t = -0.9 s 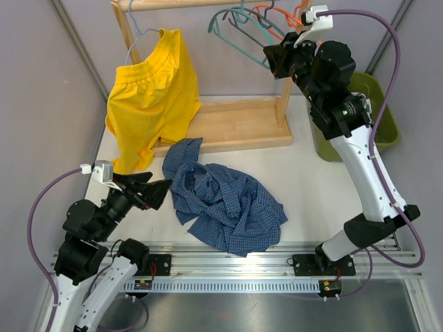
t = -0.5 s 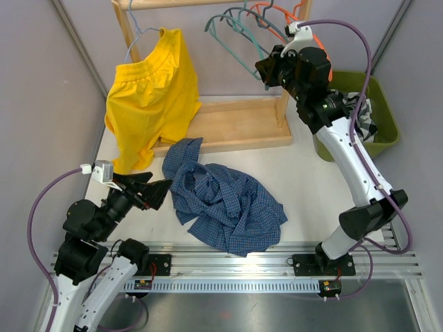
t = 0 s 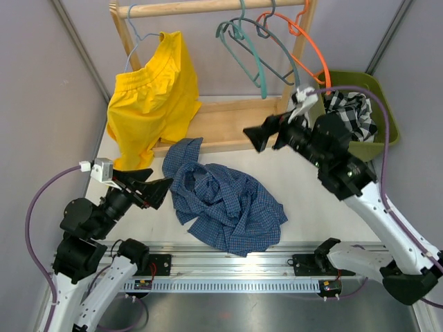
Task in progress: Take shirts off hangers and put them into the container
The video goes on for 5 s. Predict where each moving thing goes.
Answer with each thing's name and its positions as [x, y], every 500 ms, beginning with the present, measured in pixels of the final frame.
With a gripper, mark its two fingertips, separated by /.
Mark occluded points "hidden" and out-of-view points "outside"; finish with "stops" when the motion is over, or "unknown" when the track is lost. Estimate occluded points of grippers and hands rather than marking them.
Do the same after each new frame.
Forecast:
blue checked shirt: [223, 201] [220, 200] [218, 198] [228, 195] [267, 187] [330, 160] [350, 125] [368, 88] [386, 52] [369, 85] [359, 104]
teal plastic hanger: [244, 50] [238, 50] [234, 50] [235, 49] [238, 50] [241, 50] [242, 50] [243, 50] stops
robot's left gripper: [153, 169]/[172, 177] [159, 168]/[178, 175] [159, 169]/[178, 177] [158, 170]/[177, 178] [158, 171]/[177, 179] [164, 169]/[182, 177] [167, 168]/[183, 177] [165, 167]/[182, 177] [165, 168]/[182, 177] [164, 172]/[181, 182] [168, 177]/[184, 185]
robot's right gripper: [245, 129]/[267, 118] [215, 209]/[236, 199] [206, 201]/[226, 194] [224, 200]/[224, 200] [277, 183]/[277, 183] [342, 151]/[342, 151] [368, 82]/[369, 82] [409, 11]/[410, 12] outside [357, 84]/[358, 85] [354, 109]/[354, 110]

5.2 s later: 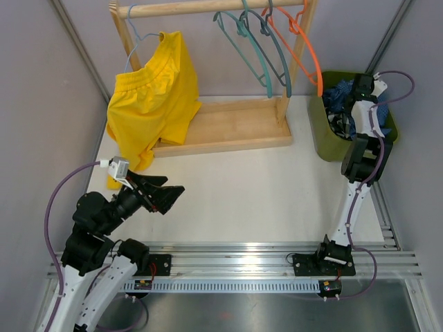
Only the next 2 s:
robot's left gripper: [167, 177]/[183, 186] [162, 177]/[180, 184] [158, 173]/[176, 183] [162, 172]/[178, 186] [168, 167]/[184, 180]
robot's right gripper: [350, 113]/[351, 114] [346, 97]/[363, 112] [350, 99]/[373, 116] [301, 154]/[320, 149] [283, 171]/[291, 166]

